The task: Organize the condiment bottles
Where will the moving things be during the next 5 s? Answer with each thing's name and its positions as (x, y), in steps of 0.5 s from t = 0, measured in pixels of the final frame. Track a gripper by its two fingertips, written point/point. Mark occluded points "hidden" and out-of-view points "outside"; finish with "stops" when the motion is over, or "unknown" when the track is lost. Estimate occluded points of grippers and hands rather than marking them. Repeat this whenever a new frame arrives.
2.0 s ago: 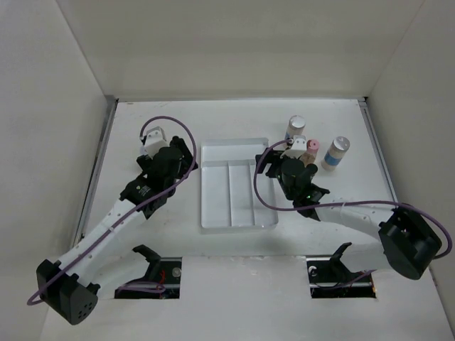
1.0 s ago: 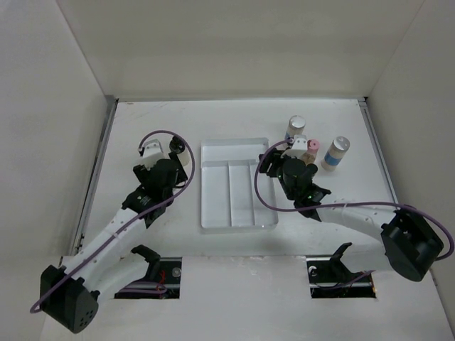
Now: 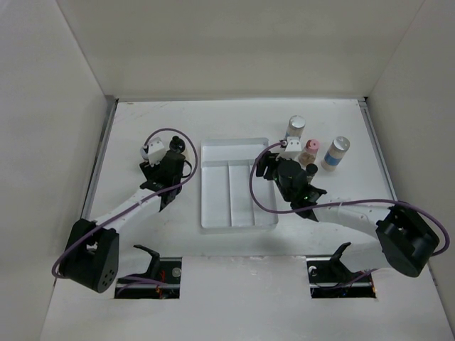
silver-capped blue-label bottle: (294, 131) (294, 131) (294, 131) (294, 131) (294, 131) (294, 131) (292, 129) (270, 122) (235, 142) stops
robot's left gripper: (154, 174)/(168, 168) (179, 165)/(195, 161) (204, 140)/(219, 137) (204, 145)/(224, 142) (198, 141)/(224, 134) (213, 176)/(237, 176) (207, 170)/(229, 169) (179, 174)/(201, 167) stops
robot's right gripper: (257, 158)/(272, 158) (256, 158)/(271, 157) (260, 153)/(275, 153) (266, 149)/(287, 150) (285, 125)/(309, 130) (288, 117)/(311, 120) (290, 122)/(305, 123) (266, 110)/(283, 110) (230, 136)/(245, 133) (228, 134)/(249, 131) (311, 125)/(334, 134)

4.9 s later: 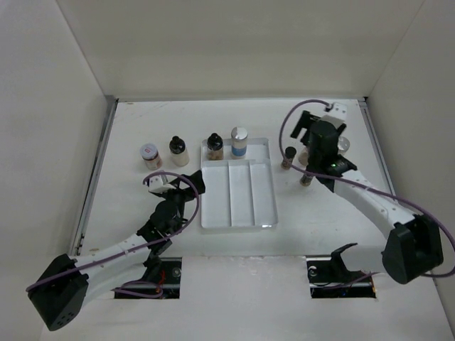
pink-capped spice bottle: (309, 152) (309, 152) (310, 151) (311, 150) (309, 149) (305, 137) (281, 128) (261, 143) (256, 147) stops
robot's left gripper: (178, 177)/(199, 170) (179, 177)/(200, 170) (180, 178)/(201, 171) (181, 179)/(202, 172) (181, 179)/(202, 172) (181, 179)/(203, 172) (182, 179)/(204, 173) (182, 179)/(204, 173) (175, 174)/(196, 165) (168, 156)/(190, 145) (168, 147)/(189, 139)
robot's right gripper: (298, 123)/(321, 130) (308, 137)/(326, 143) (304, 137)/(321, 143) (310, 137)/(325, 143) (309, 140)/(325, 145) (308, 136)/(320, 140) (268, 116)/(280, 117) (255, 136)/(266, 137) (254, 140)/(275, 141) (272, 153)/(280, 154) (265, 149)/(284, 151)

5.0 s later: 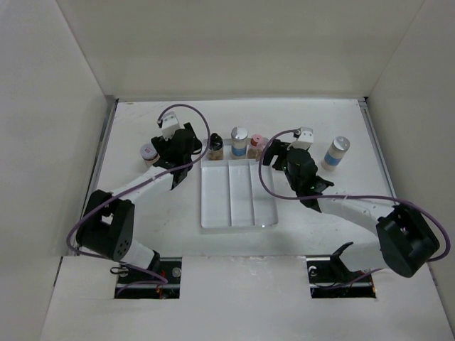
robot's left gripper: (168, 147)/(189, 139) (171, 148)/(184, 143) (180, 153)/(196, 149) (204, 169)/(219, 168) (201, 164)/(226, 162) (154, 154)/(177, 141) (136, 159)/(155, 145) (143, 157)/(155, 149) (157, 167)/(172, 159) (194, 187)/(211, 187) (208, 195)/(224, 198)
robot's right gripper: (265, 149)/(284, 151) (266, 147)/(285, 150) (266, 148)/(286, 150) (267, 148)/(287, 150) (267, 148)/(288, 150) (267, 148)/(288, 150) (267, 149)/(287, 151) (266, 149)/(288, 151) (267, 147)/(288, 150) (275, 145)/(293, 148) (281, 144)/(304, 148)

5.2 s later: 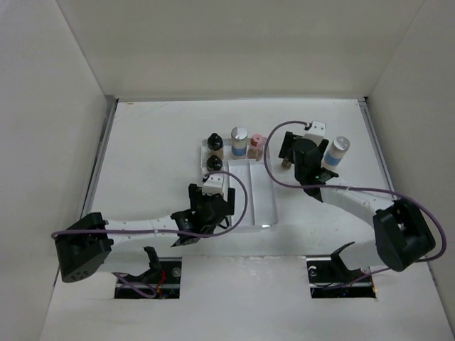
small dark spice shaker: (288, 158) (288, 158) (288, 158) hidden hidden hidden (240, 164) stops
small dark spice shaker: hidden hidden hidden hidden (309, 175) hidden hidden (309, 175) (300, 175) (272, 176) hidden
robot's left gripper: (204, 192)/(229, 195) (184, 183)/(209, 181) (178, 191)/(202, 189) (169, 193)/(192, 187) (173, 187)/(195, 180) stops
robot's right gripper: (287, 144)/(310, 148) (286, 148)/(304, 150) (288, 150)/(299, 152) (261, 149)/(273, 148) (237, 157)/(248, 155) (232, 160)/(251, 156) (302, 145)/(326, 152) (303, 163)/(321, 168) (300, 164)/(311, 166) (242, 184)/(254, 181) (234, 191)/(245, 188)

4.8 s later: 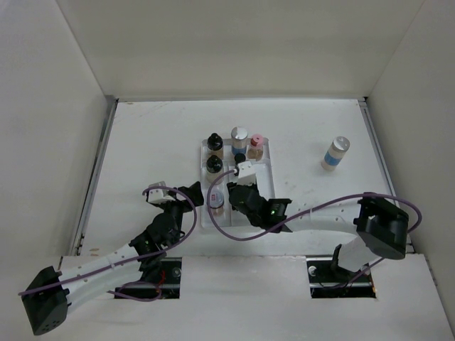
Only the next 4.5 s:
silver-capped blue-label bottle: (336, 153) (336, 153) (336, 153) hidden (333, 153) (313, 153) (281, 157) (264, 164) stops
robot's left gripper: (175, 187)/(198, 181) (175, 187)/(197, 181) (174, 186)/(197, 181) (174, 186)/(197, 180) (174, 185)/(197, 179) (174, 184)/(196, 179) (173, 185)/(195, 179) (172, 186)/(195, 179) (171, 183)/(196, 175) (174, 176)/(201, 169)
robot's right gripper: (232, 192)/(243, 189) (234, 191)/(245, 188) (238, 186)/(258, 181) (323, 125)/(347, 137) (332, 134)/(355, 144) (331, 143)/(347, 150) (273, 150)/(291, 150) (257, 160)/(273, 158) (261, 151)/(285, 150) (297, 152)/(318, 162)

